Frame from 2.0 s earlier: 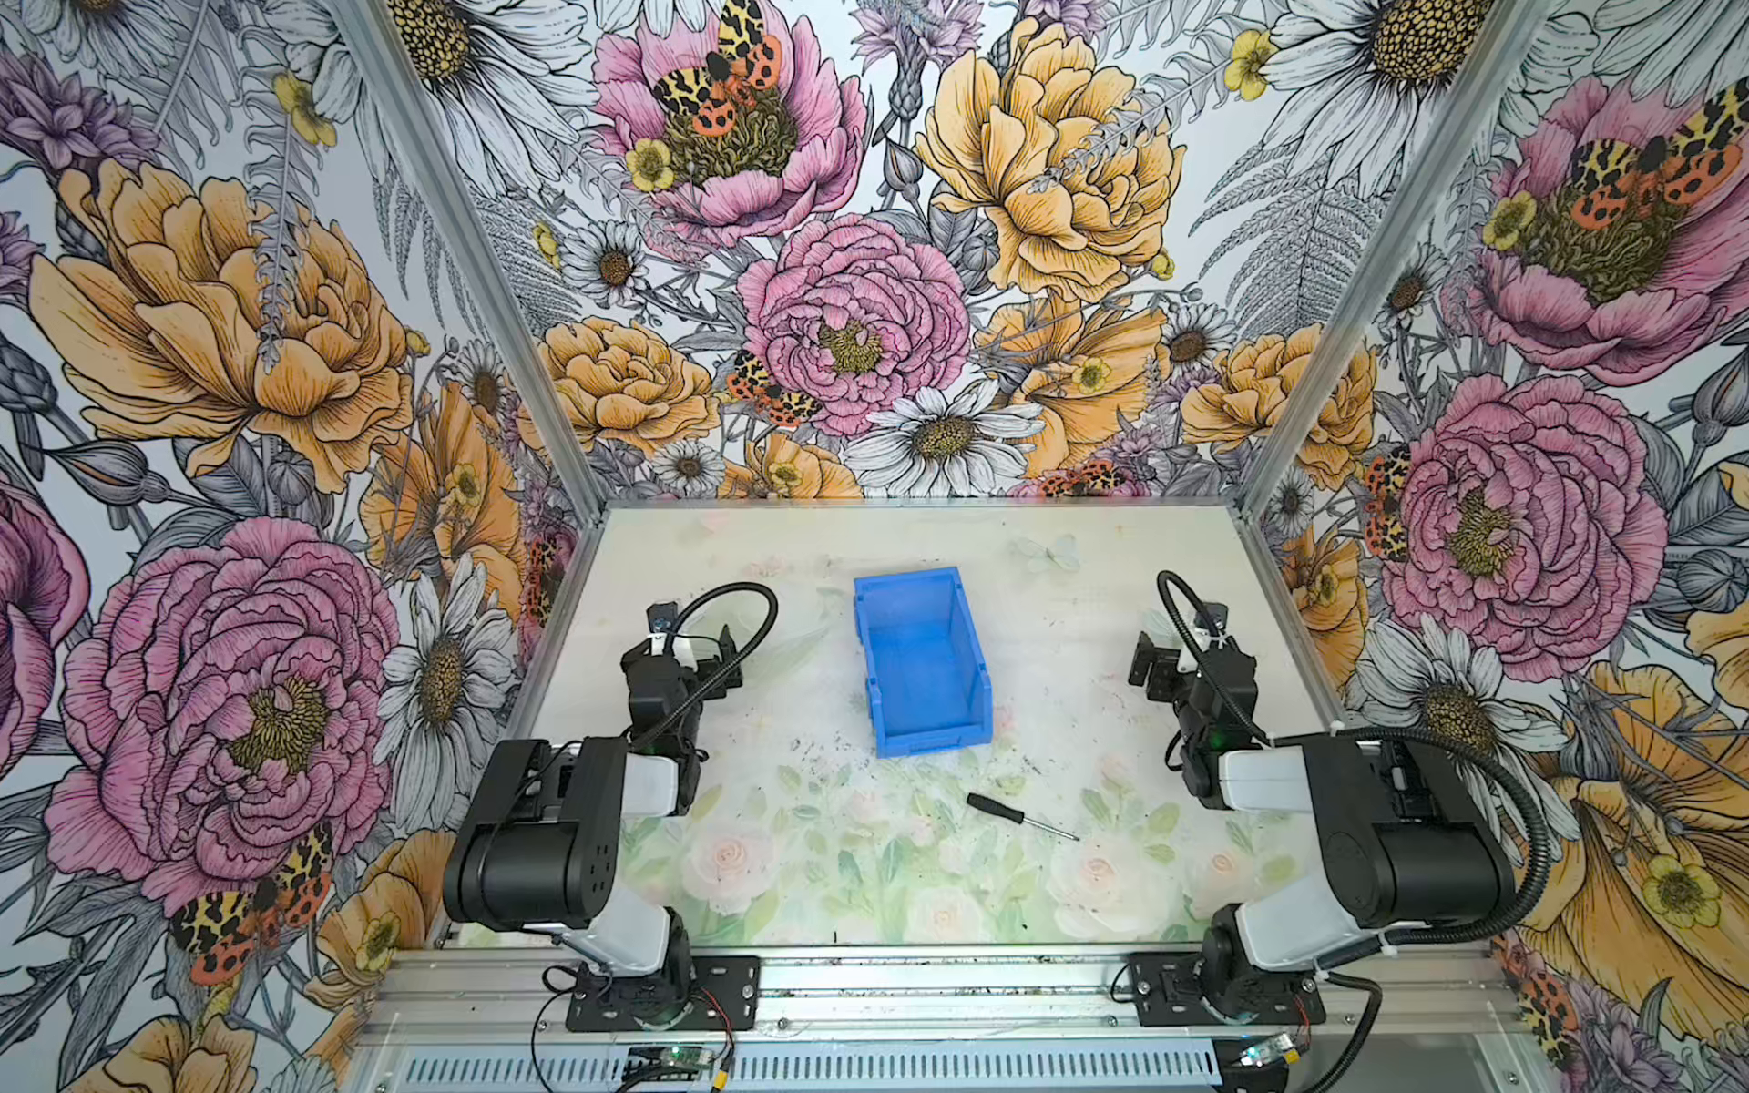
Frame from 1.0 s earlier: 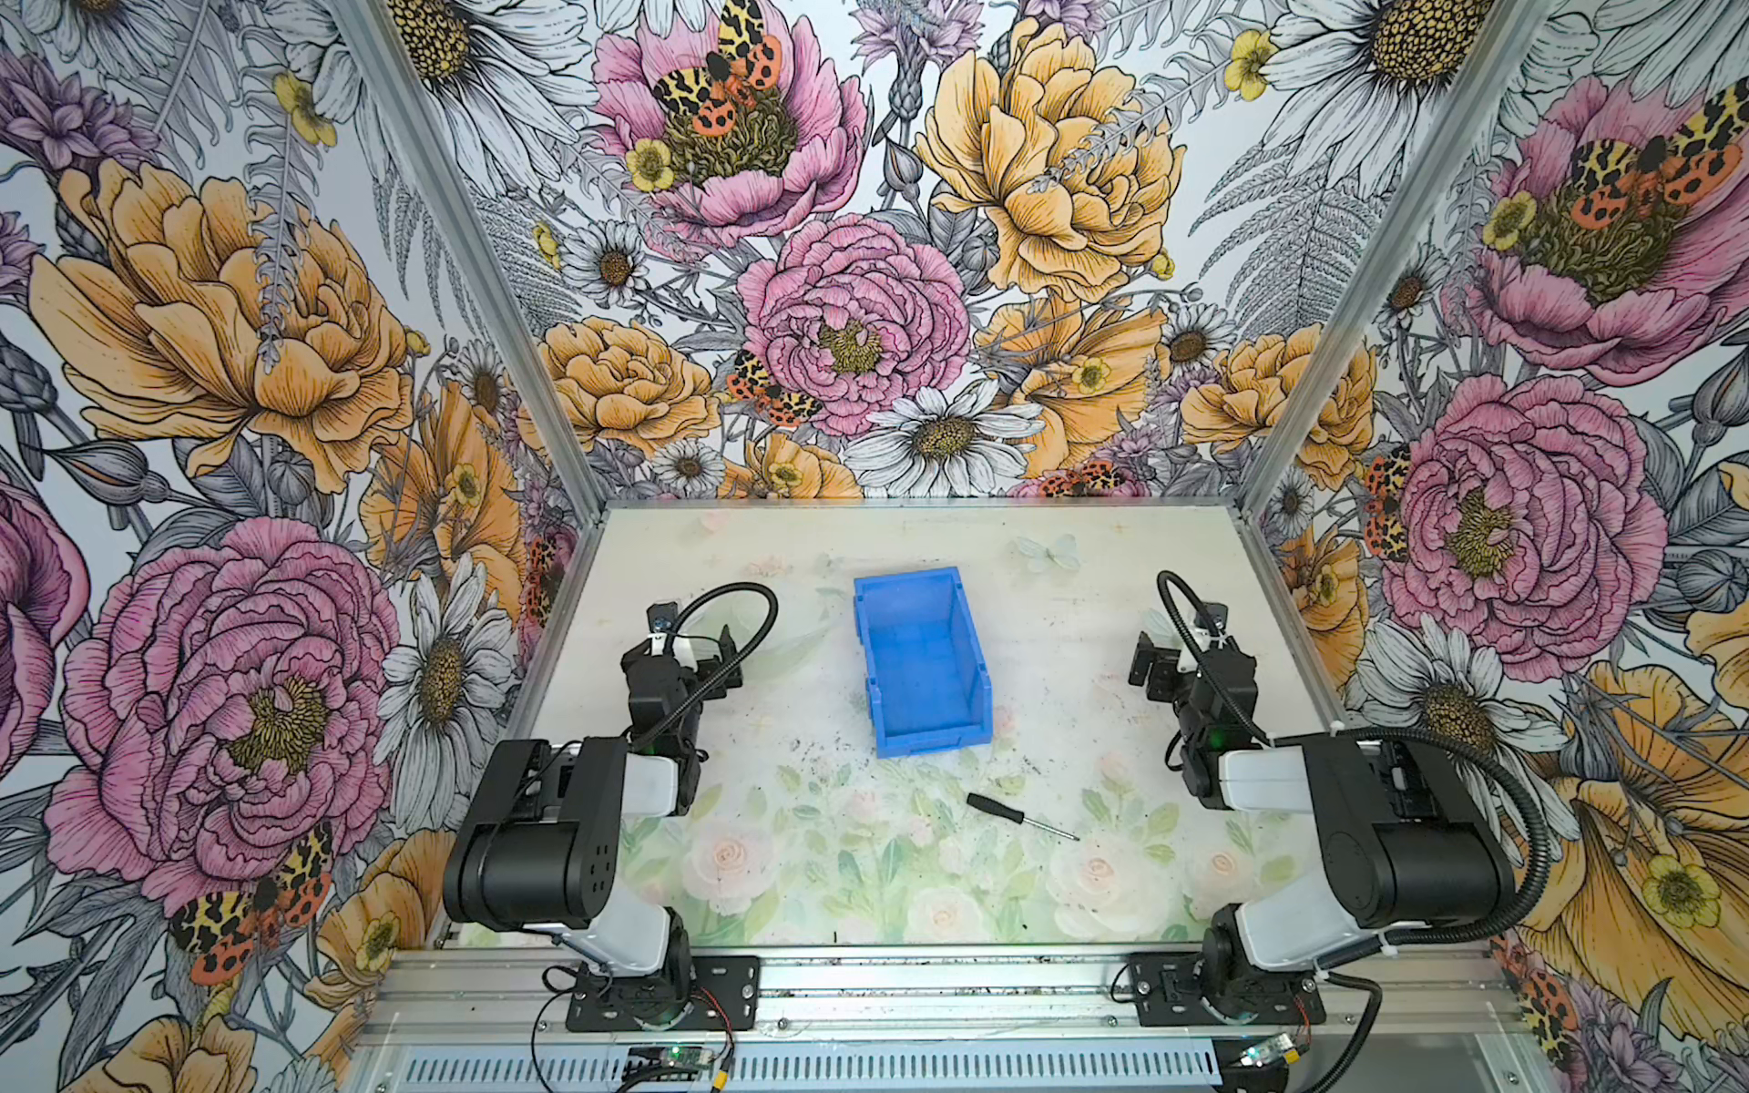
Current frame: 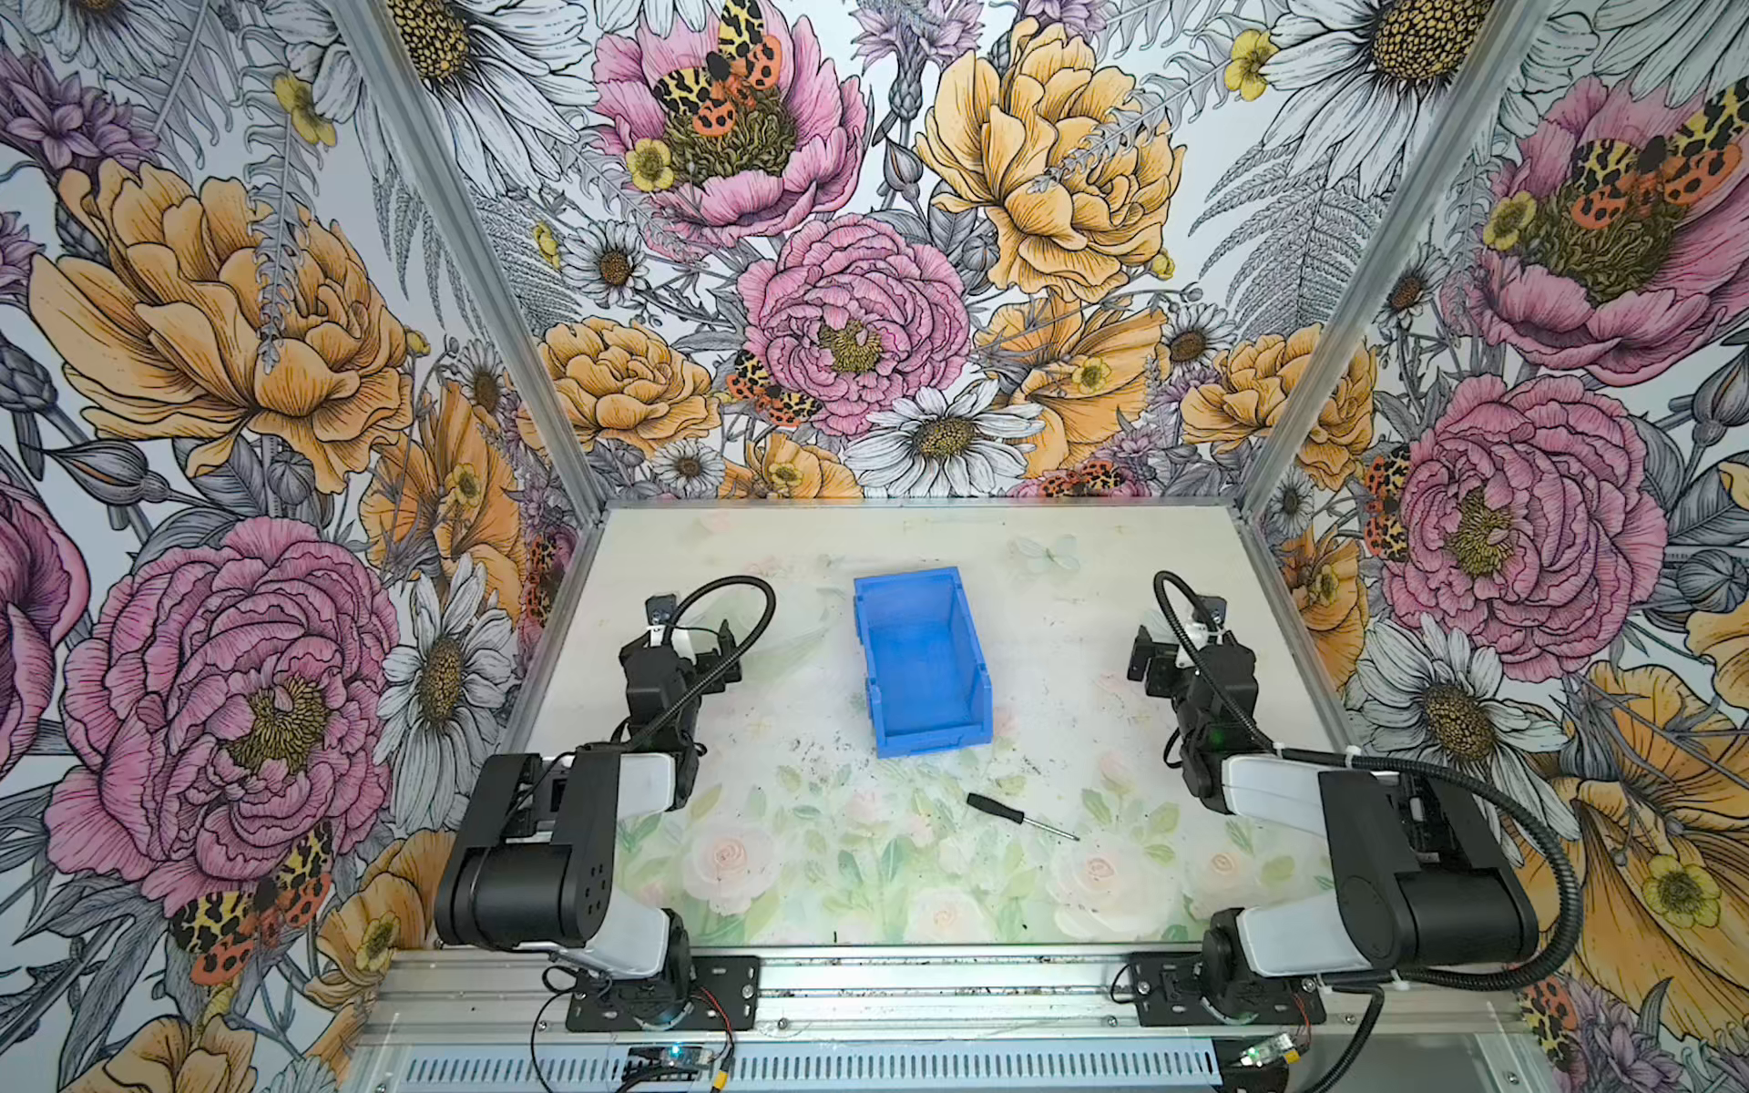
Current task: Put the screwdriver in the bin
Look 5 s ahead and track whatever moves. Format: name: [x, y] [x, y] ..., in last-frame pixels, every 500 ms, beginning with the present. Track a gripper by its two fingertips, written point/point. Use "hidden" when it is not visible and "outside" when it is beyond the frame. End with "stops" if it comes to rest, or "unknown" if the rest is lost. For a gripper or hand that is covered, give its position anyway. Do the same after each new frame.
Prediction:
black-handled screwdriver: [1019, 817] [1019, 817] [1019, 817] [1019, 817] [1019, 817] [1019, 817] [1019, 817] [1019, 817] [1017, 827] [1002, 795] [960, 728]
robot's left gripper: [657, 631]/[726, 625] [665, 604]/[737, 597] [709, 626]/[780, 616] [782, 695]/[853, 691] [801, 720]/[873, 712] [771, 743]/[840, 729] [767, 768]/[832, 751] [779, 774]/[842, 762] [809, 793]/[873, 798] [815, 771]/[878, 783] [820, 745]/[883, 770]
robot's right gripper: [1142, 629]/[1214, 637] [1151, 610]/[1227, 624] [1092, 682]/[1164, 685] [1045, 732]/[1101, 734] [1019, 757]/[1074, 748] [998, 797]/[1050, 770] [981, 814]/[1018, 787] [987, 816]/[1009, 800] [988, 810]/[999, 803] [974, 759]/[983, 754] [936, 687]/[946, 682]

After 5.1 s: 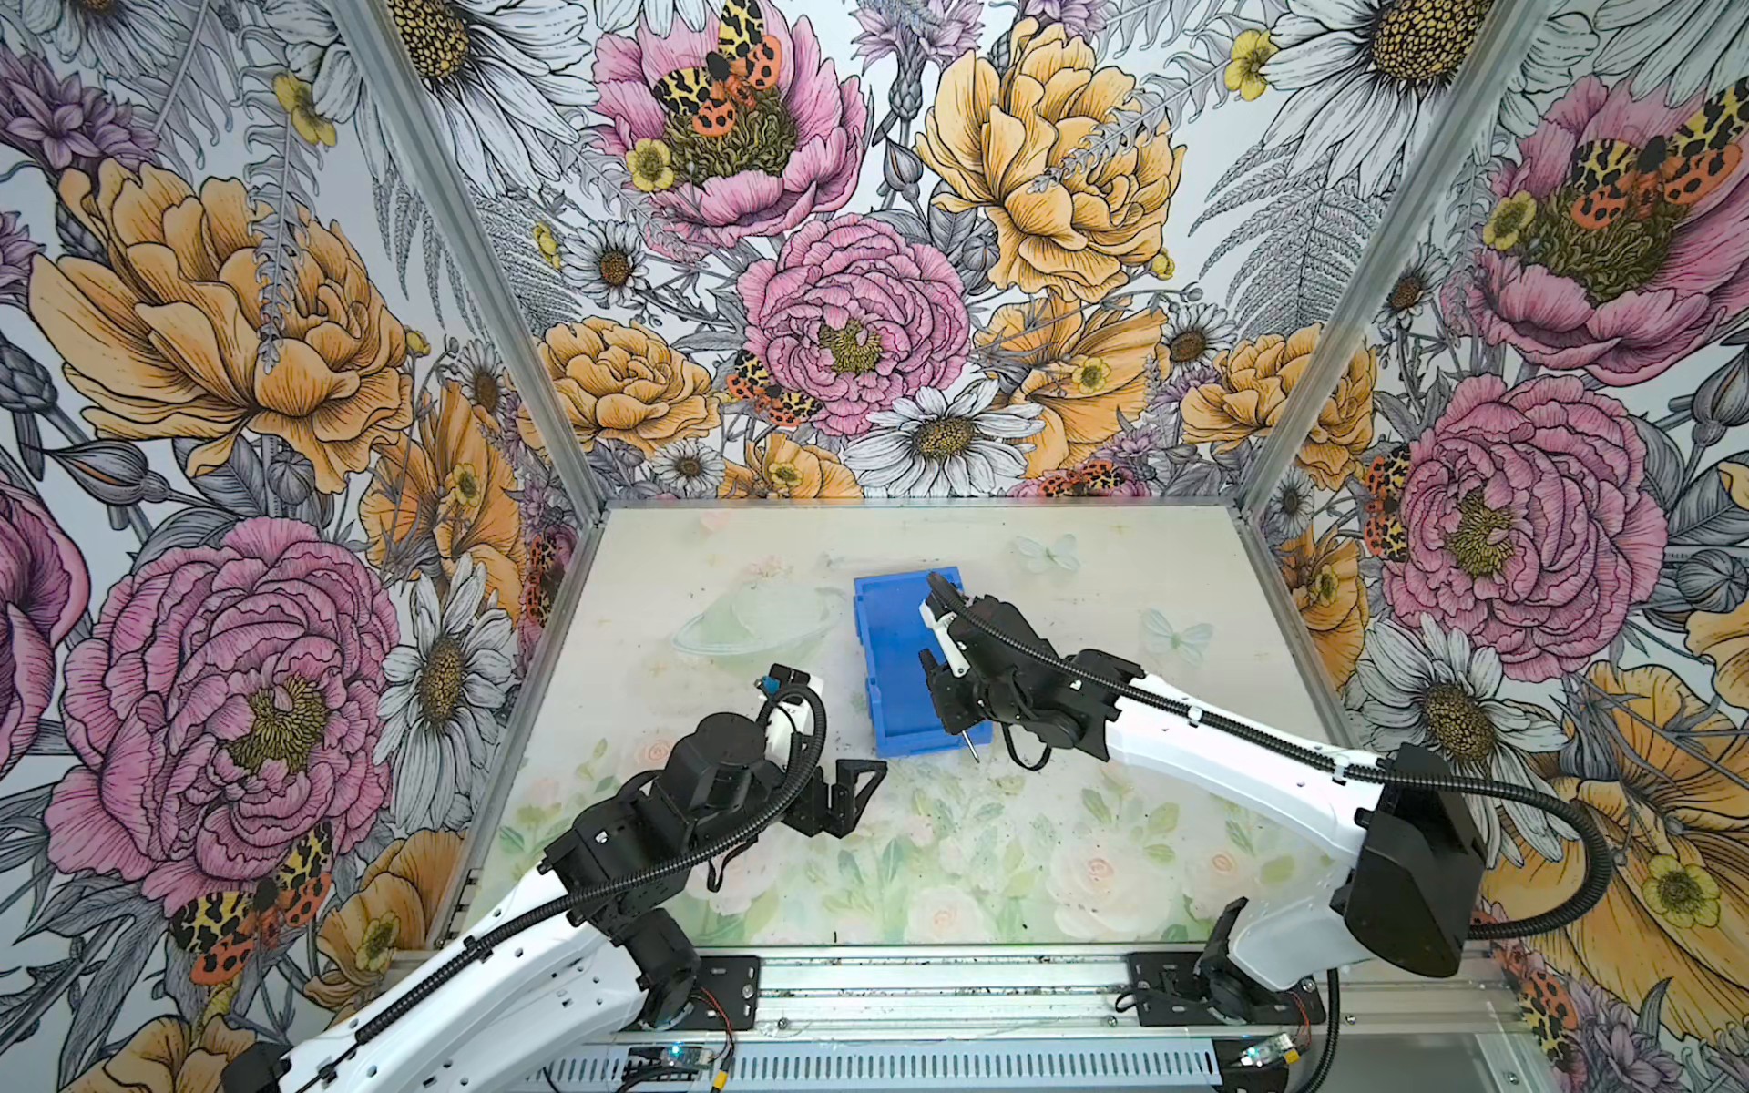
black-handled screwdriver: [954, 719] [921, 656] [909, 661] [907, 673] stops
robot's left gripper: [820, 743]/[884, 769] [837, 723]/[902, 748] [825, 706]/[890, 728] [817, 706]/[883, 726] [813, 707]/[879, 726] [802, 714]/[868, 732] [764, 709]/[835, 717] [706, 703]/[781, 692] [666, 706]/[743, 690] [667, 704]/[744, 692] [652, 692]/[726, 680]
robot's right gripper: [932, 680]/[942, 675] [906, 624]/[916, 621] [898, 633]/[907, 631] [899, 654]/[908, 652] [891, 654]/[918, 649] [884, 634]/[920, 625] [923, 645]/[982, 631] [1027, 640]/[1107, 631] [1110, 660]/[1193, 661] [1145, 687]/[1228, 692] [1161, 696]/[1241, 704]

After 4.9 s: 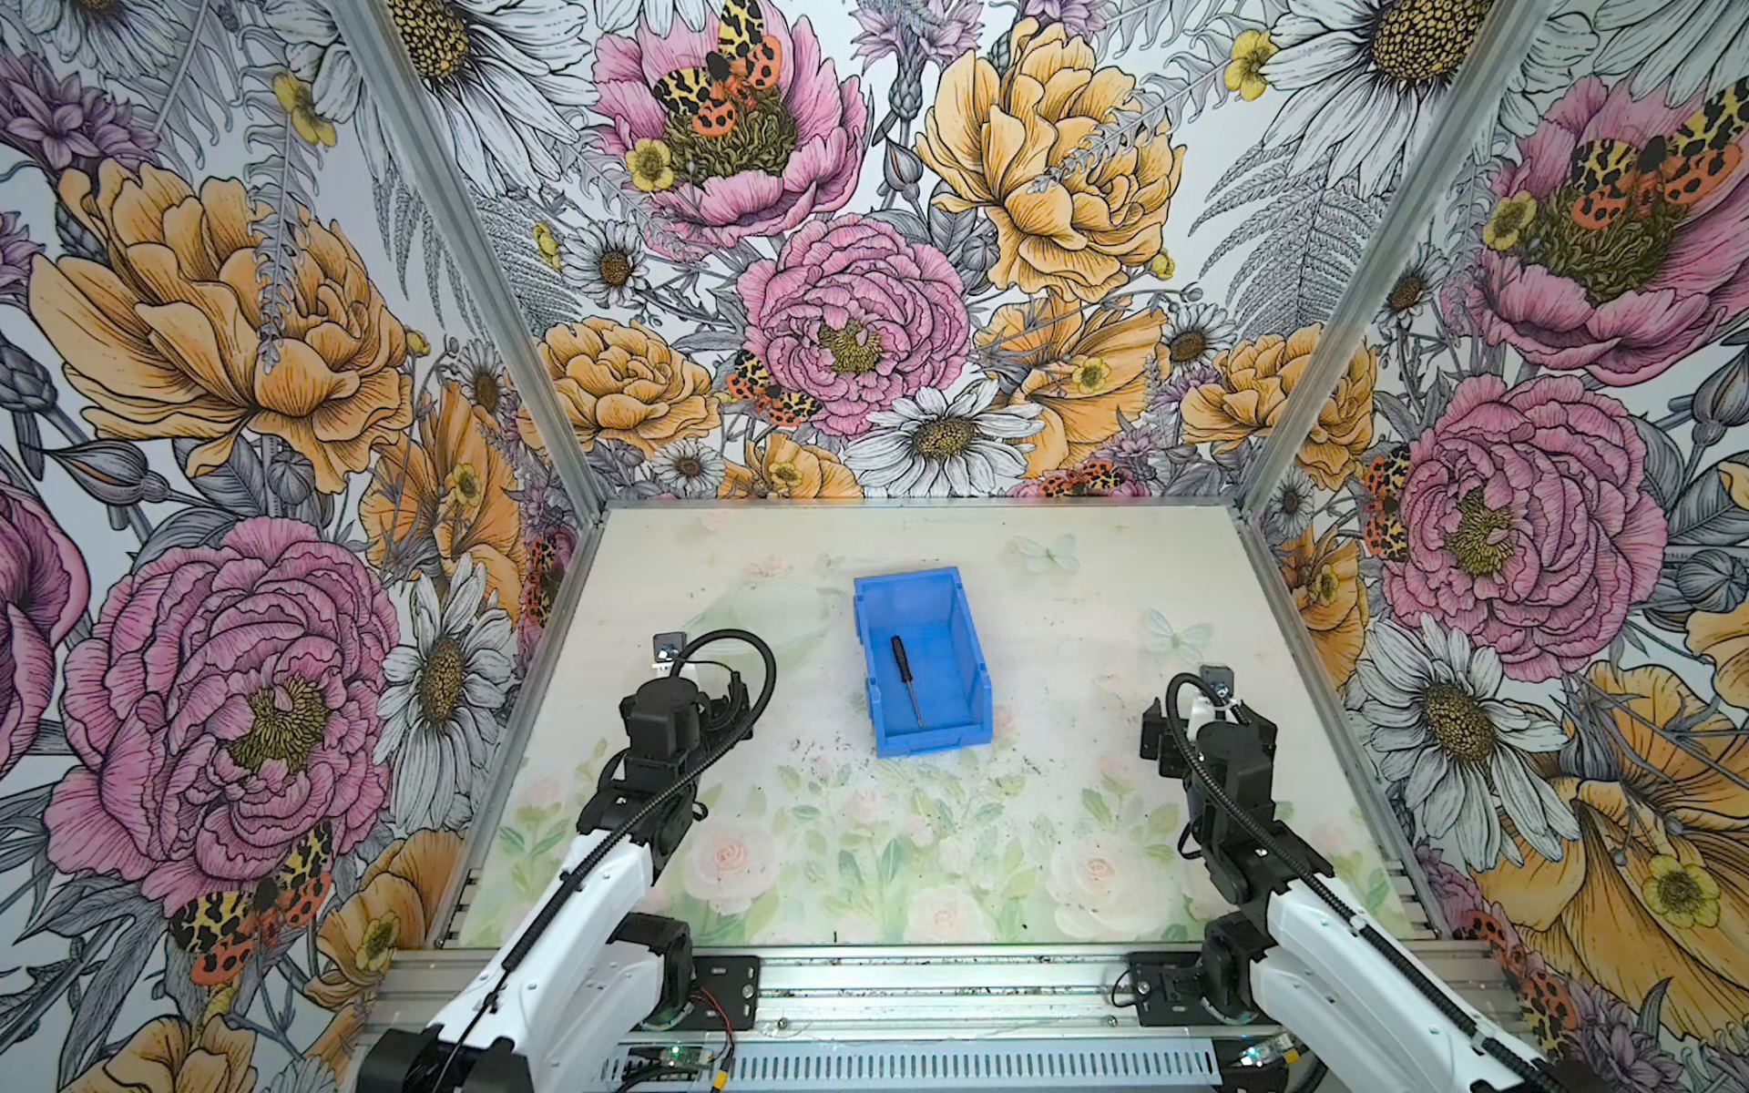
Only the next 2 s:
robot's left gripper: [660, 690]/[735, 682] [662, 661]/[730, 649] [668, 629]/[736, 623] stops
robot's right gripper: [1158, 702]/[1239, 709] [1158, 678]/[1236, 687] [1156, 647]/[1232, 658] [1143, 631]/[1215, 638] [1146, 632]/[1216, 641]

